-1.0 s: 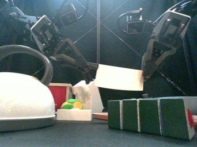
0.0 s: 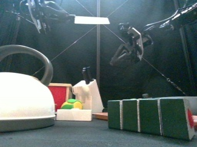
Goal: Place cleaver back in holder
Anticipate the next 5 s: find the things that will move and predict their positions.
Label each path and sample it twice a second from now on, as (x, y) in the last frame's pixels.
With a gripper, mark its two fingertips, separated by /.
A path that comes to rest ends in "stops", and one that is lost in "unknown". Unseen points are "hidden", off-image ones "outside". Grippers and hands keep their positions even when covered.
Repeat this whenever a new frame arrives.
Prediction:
white cleaver with black handle: (88, 20) (79, 39) (64, 58) (63, 63) (64, 66) (66, 68) (68, 71) (68, 72) (70, 73) (74, 75) (78, 80)
left gripper: (71, 20)/(71, 16) (65, 35)/(67, 32) (54, 49)/(57, 47) (52, 53)/(56, 51) (55, 55)/(58, 53) (57, 58)/(60, 55) (58, 59)/(62, 57) (60, 61)/(63, 59) (62, 62)/(66, 60) (66, 65)/(70, 63) (71, 68)/(75, 66)
right gripper: (112, 65)/(110, 64) (109, 75)/(106, 73) (104, 81)/(101, 79) (100, 89)/(98, 87) (101, 93)/(98, 91) (102, 97)/(99, 95) (102, 99)/(99, 97) stops

